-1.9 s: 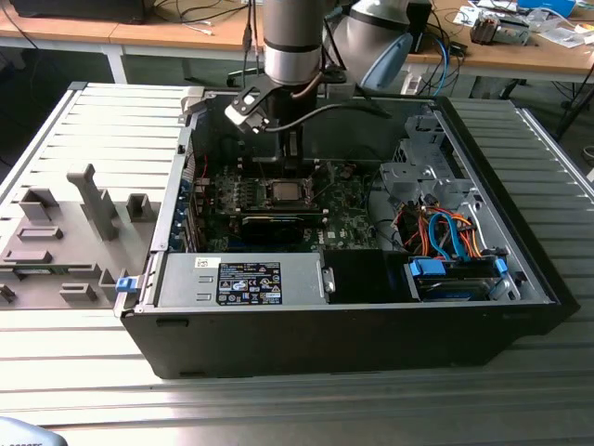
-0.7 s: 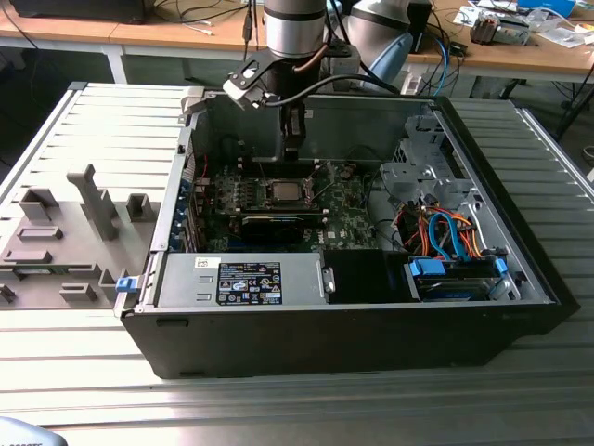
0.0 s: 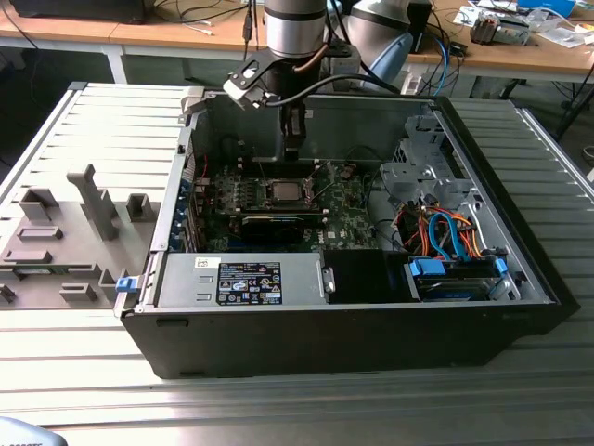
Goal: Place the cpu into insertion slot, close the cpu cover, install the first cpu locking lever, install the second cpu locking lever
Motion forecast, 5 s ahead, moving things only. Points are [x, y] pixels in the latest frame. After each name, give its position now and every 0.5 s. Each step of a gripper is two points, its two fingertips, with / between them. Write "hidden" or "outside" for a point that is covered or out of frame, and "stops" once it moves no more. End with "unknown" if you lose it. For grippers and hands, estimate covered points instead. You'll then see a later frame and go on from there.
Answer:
gripper: [291, 163]/[291, 163] [293, 163]/[293, 163] [295, 163]/[295, 163] [296, 163]/[296, 163] [299, 163]/[299, 163] [301, 163]/[301, 163] [304, 163]/[304, 163] [307, 163]/[307, 163] [311, 163]/[311, 163] [314, 163]/[314, 163] [318, 163]/[318, 163]

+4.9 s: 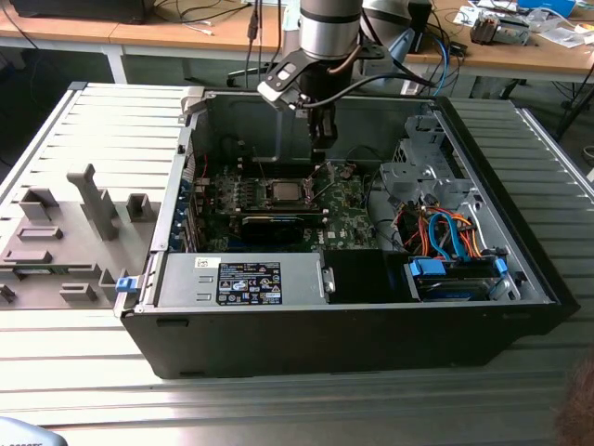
gripper: [317, 163]/[317, 163] [320, 164]/[320, 163] [323, 164]/[323, 163] [326, 164]/[326, 163] [329, 164]/[329, 164] [333, 164]/[333, 164] [336, 164]/[336, 164] [332, 164]/[332, 163] [334, 164]/[334, 163] [337, 164]/[337, 164] [341, 163]/[341, 163]

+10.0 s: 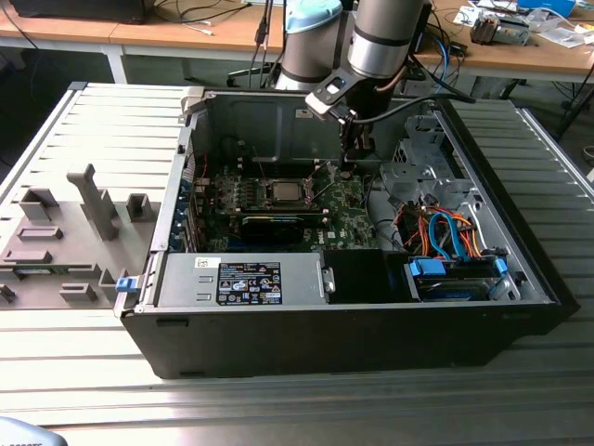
metal CPU socket cover: [319, 181] [319, 181] [319, 181] [319, 181] [319, 181] [318, 180] [315, 179] [312, 178] [311, 178] [309, 178] [303, 180]
gripper: [345, 171]/[345, 171] [345, 172]/[345, 172] [345, 172]/[345, 172] [345, 172]/[345, 172] [342, 172]/[342, 172] [337, 172]/[337, 172] [331, 172]/[331, 172] [327, 172]/[327, 172] [324, 172]/[324, 172] [321, 172]/[321, 172] [318, 172]/[318, 172]

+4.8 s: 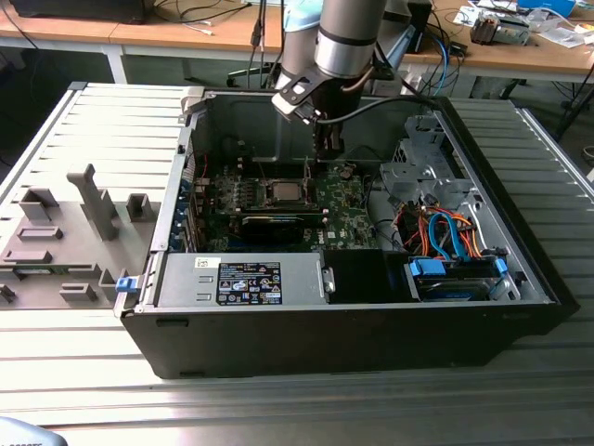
metal CPU socket cover: [307, 177] [297, 184] [287, 190] stops
gripper: [320, 172]/[320, 172] [316, 172]/[316, 172] [314, 173]/[314, 172] [311, 173]/[311, 173] [308, 173]/[308, 173] [306, 173]/[306, 173] [304, 173]/[304, 173] [302, 174]/[302, 173] stops

